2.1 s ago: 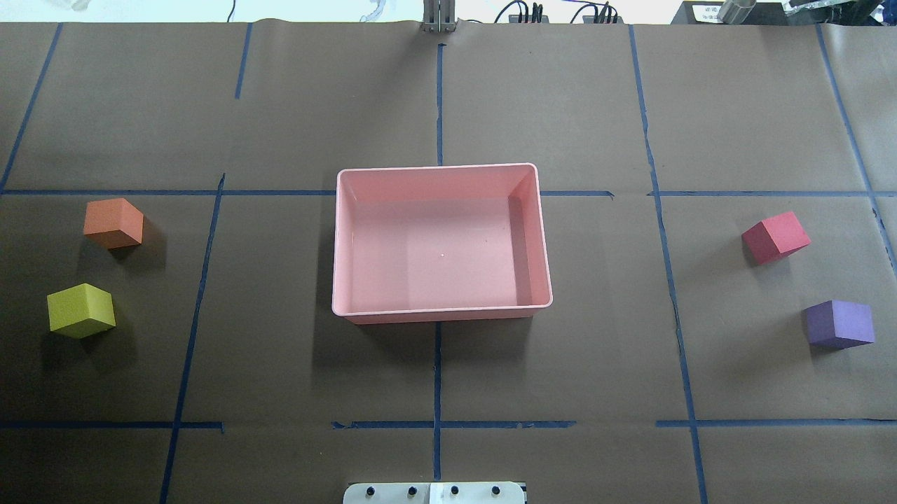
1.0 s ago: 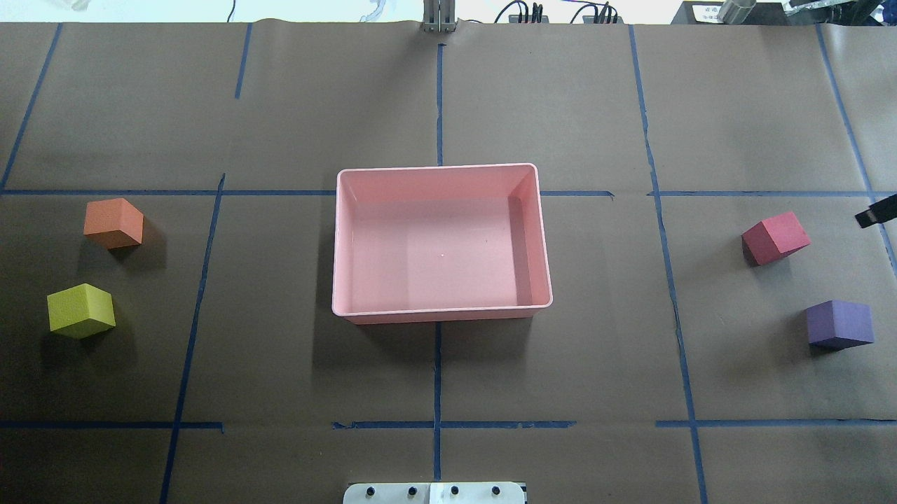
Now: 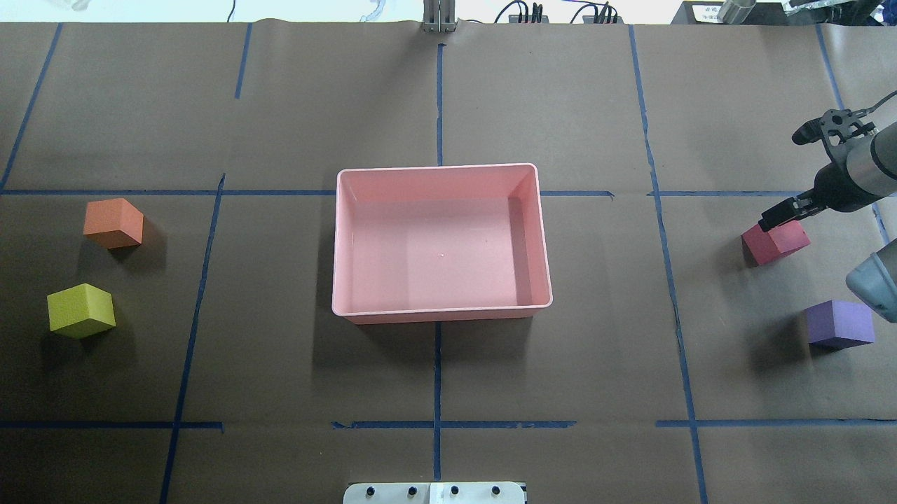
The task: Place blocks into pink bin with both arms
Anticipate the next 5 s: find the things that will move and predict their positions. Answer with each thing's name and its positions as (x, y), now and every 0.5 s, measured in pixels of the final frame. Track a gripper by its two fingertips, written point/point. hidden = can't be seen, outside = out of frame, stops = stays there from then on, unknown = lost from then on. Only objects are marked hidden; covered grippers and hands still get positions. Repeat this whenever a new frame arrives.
red block: (775, 238) (775, 238) (771, 234) (702, 228) (590, 222) (513, 246) (453, 270) stops
robot's left gripper: outside outside outside outside outside outside outside/(39, 174) (46, 193)/(97, 193) (66, 214)/(117, 209) (88, 230)/(138, 226) (108, 227)/(146, 225)
robot's right gripper: (762, 227)/(805, 212) (759, 242)/(801, 225) (756, 242)/(786, 230) (717, 210)/(749, 202) (569, 210)/(607, 213) (459, 243)/(499, 250) (444, 247)/(504, 257) (501, 206)/(564, 207) (562, 173)/(625, 170) (590, 171)/(652, 164) (596, 171)/(658, 164)

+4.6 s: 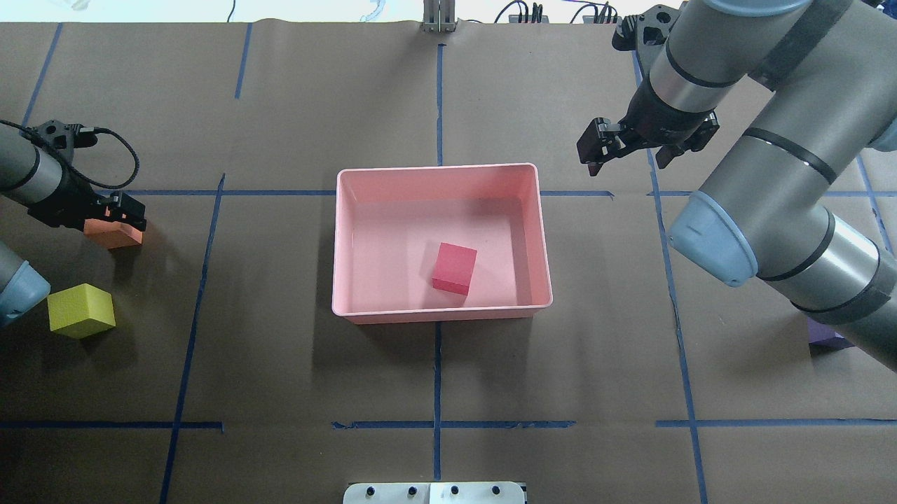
orange block: (114, 223) (127, 221) (171, 183) (249, 180) (350, 203) (376, 233) (383, 249) stops
robot's left gripper: (94, 229)/(143, 226) (115, 224)/(147, 223) (148, 190)/(181, 188) (239, 161)/(274, 154) (341, 201)/(376, 194) (343, 213)/(401, 202) (344, 213)/(402, 202) (343, 214)/(401, 203) (343, 220)/(401, 209) (342, 221)/(400, 211) (312, 225)/(371, 222)
robot's right gripper: (592, 171)/(654, 164) (601, 172)/(662, 164) (654, 179)/(714, 166) (761, 197)/(816, 176) (849, 257)/outside (879, 284)/outside (838, 291)/(892, 291) (817, 308)/(870, 308) (826, 325)/(881, 324) (818, 330)/(866, 329) (805, 323)/(838, 321)

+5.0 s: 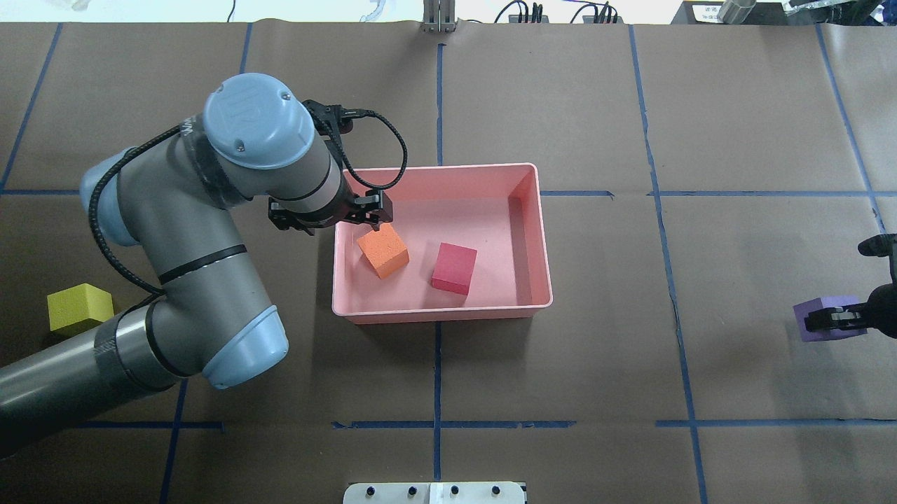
purple block: (828, 318) (738, 276) (647, 234) (560, 246) (492, 259) stops
yellow block: (81, 311) (81, 311) (81, 311) (81, 311) (81, 311) (81, 311) (81, 311) (81, 311) (83, 311) (97, 312) (131, 291)
robot's left gripper: (314, 226)/(373, 222) (211, 212)/(272, 225) (83, 220)/(143, 240) (12, 255)/(70, 275) outside/(54, 283) (6, 291)/(63, 279) (41, 307)/(95, 290) (46, 315)/(100, 299) (70, 324)/(122, 310) (89, 330)/(124, 322) (122, 311)/(155, 303)
robot's right gripper: (806, 323)/(839, 321) (745, 286)/(779, 285) (629, 231)/(667, 234) (527, 218)/(567, 224) (484, 217)/(546, 226) (488, 214)/(550, 221) (498, 215)/(560, 222) (506, 217)/(568, 223) (515, 220)/(577, 226) (515, 220)/(578, 226) (546, 217)/(610, 219)

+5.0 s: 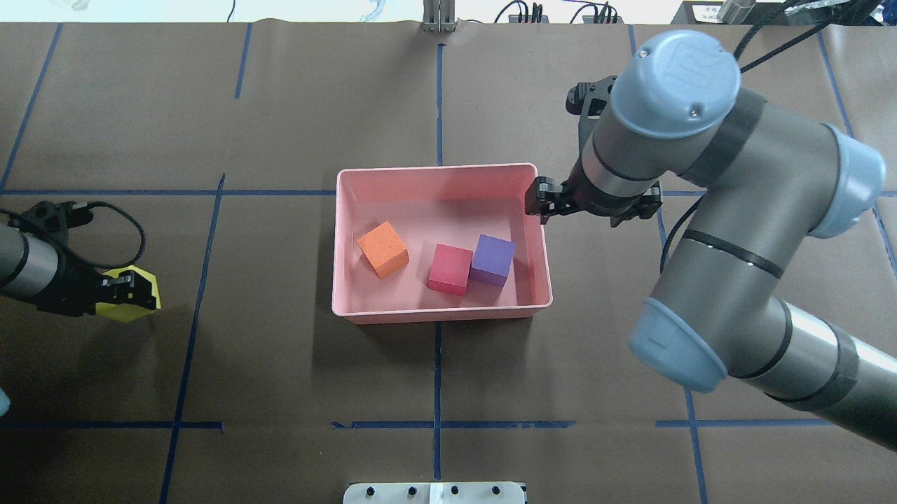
yellow block: (128, 293) (231, 238) (334, 184) (411, 190) (446, 218) stops
robot's left gripper: (120, 312)/(153, 304) (218, 253)/(250, 245) (320, 197)/(355, 189) (391, 184)/(436, 174) (335, 196)/(394, 192) (183, 158)/(241, 171) outside/(16, 151) outside outside outside outside
robot's right gripper: (544, 218)/(607, 220) (642, 194)/(704, 186) (794, 179)/(853, 160) outside outside outside stops

